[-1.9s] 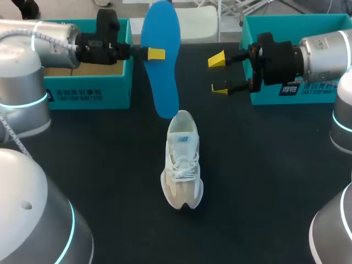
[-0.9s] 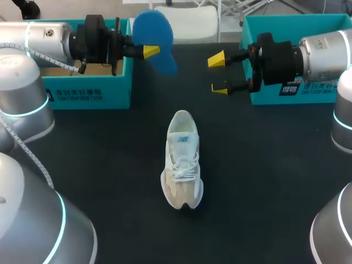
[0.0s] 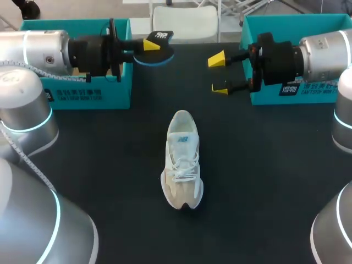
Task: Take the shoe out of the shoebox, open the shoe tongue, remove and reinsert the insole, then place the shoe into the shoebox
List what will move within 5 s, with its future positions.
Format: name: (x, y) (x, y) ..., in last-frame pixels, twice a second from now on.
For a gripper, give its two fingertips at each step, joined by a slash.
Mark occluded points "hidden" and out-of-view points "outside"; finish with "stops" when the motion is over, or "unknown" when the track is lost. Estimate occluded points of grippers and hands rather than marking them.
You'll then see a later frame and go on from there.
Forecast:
black and blue insole: (155, 50) (158, 55) (170, 60) (184, 58) (191, 65) (191, 66) (191, 62) (192, 58) (191, 57) (186, 65) (178, 76)
robot's left gripper: (159, 52)/(159, 54) (162, 56)/(162, 58) (172, 65)/(172, 66) (188, 64)/(188, 65) (194, 70)/(194, 71) (190, 65)/(191, 73) (161, 72)/(161, 104) (146, 87)/(148, 120) (149, 90)/(149, 123) (145, 108)/(143, 137) (149, 116)/(147, 144)
robot's right gripper: (208, 68)/(212, 89) (207, 68)/(210, 89) (191, 72)/(195, 89) (184, 79)/(186, 88) (185, 80)/(186, 86) (185, 83)/(185, 84) (187, 80)/(187, 81) (185, 79)/(185, 79) (186, 83)/(186, 82) (183, 91)/(183, 91) (175, 102)/(175, 102)

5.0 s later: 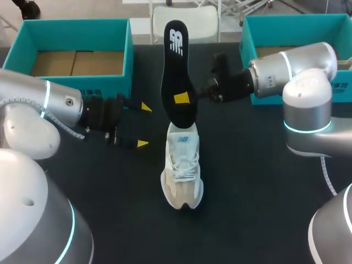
black and blue insole: (178, 76) (178, 77) (180, 80) (183, 87) (182, 97) (182, 106) (181, 113) (181, 113) (181, 114) (182, 125) (181, 131)
robot's left gripper: (149, 116)/(147, 144) (150, 117)/(148, 145) (154, 120)/(151, 148) (165, 120)/(162, 147) stops
robot's right gripper: (175, 102)/(175, 102) (174, 102)/(174, 102) (178, 105)/(178, 104) (179, 108)/(179, 108) (176, 116)/(176, 115) (177, 131)/(177, 131) (178, 143)/(178, 142) (177, 139)/(177, 134) (176, 127)/(176, 125) (177, 143)/(177, 143) (176, 138)/(177, 134)

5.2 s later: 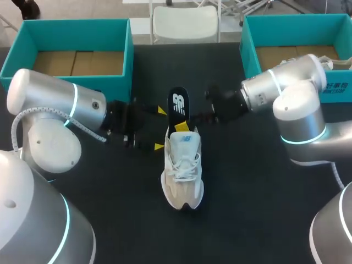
black and blue insole: (181, 131) (180, 137) (181, 148) (181, 150) (181, 160) stops
robot's left gripper: (164, 119)/(162, 147) (164, 119)/(162, 147) (164, 119)/(162, 147) (164, 119)/(162, 147) (164, 119)/(162, 147) (164, 119)/(162, 147) (164, 119)/(162, 147) (164, 119)/(162, 147) (165, 120)/(162, 148) (140, 106)/(137, 134) (119, 102)/(116, 130)
robot's right gripper: (176, 133)/(176, 129) (176, 140)/(176, 140) (174, 149)/(175, 148) (176, 135)/(177, 134) (176, 152)/(176, 152) (172, 145)/(174, 144) (168, 132)/(171, 129) (169, 107)/(173, 103) (175, 104)/(176, 104) (178, 107)/(178, 107) (173, 120)/(173, 120)

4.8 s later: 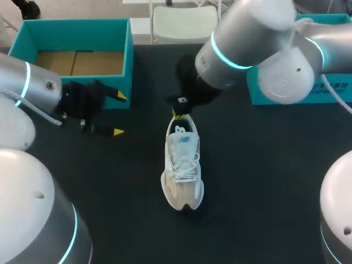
robot's left gripper: (125, 104)/(122, 132) (113, 96)/(111, 125) stops
robot's right gripper: (175, 119)/(175, 119) (174, 120)/(174, 120) (177, 134)/(177, 134) (180, 143)/(180, 143) (183, 133)/(183, 133) (179, 141)/(179, 141) (184, 148)/(184, 148) (178, 151)/(191, 151) (170, 153)/(199, 152) (169, 149)/(198, 148) (165, 146)/(193, 145)

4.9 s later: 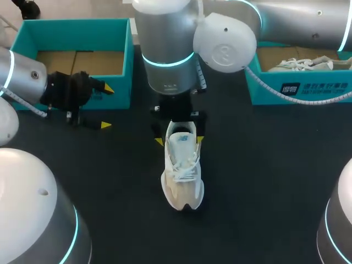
robot's right gripper: (164, 146)/(196, 144) (175, 148)/(185, 148) (176, 151)/(185, 150) (176, 145)/(186, 144) (171, 132)/(192, 120) (167, 136)/(188, 116) (172, 135)/(185, 111) (171, 135)/(184, 110) (171, 132)/(181, 107) (175, 128)/(182, 103) (181, 130)/(185, 105)

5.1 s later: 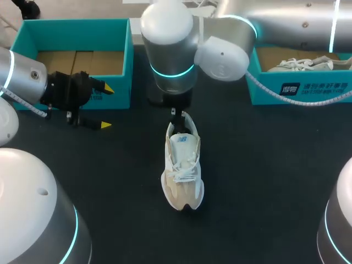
black and blue insole: (183, 163) (183, 163) (184, 156) (202, 110) (210, 94) (239, 76) (286, 44) (306, 38) (327, 32) hidden hidden
white and beige sneaker: (183, 162) (183, 162) (184, 155) (203, 107) (211, 90) (240, 73) (287, 41) (307, 35) (328, 29) (351, 26) (337, 14)
robot's right gripper: (182, 132)/(185, 108) (185, 130)/(186, 122) (185, 119)/(186, 115) (193, 73)/(194, 69) (202, 52)/(202, 47) (224, 41)/(224, 37) (272, 18)/(272, 15) (277, 16)/(277, 12) (313, 8)/(313, 5) (339, 7)/(340, 4) outside

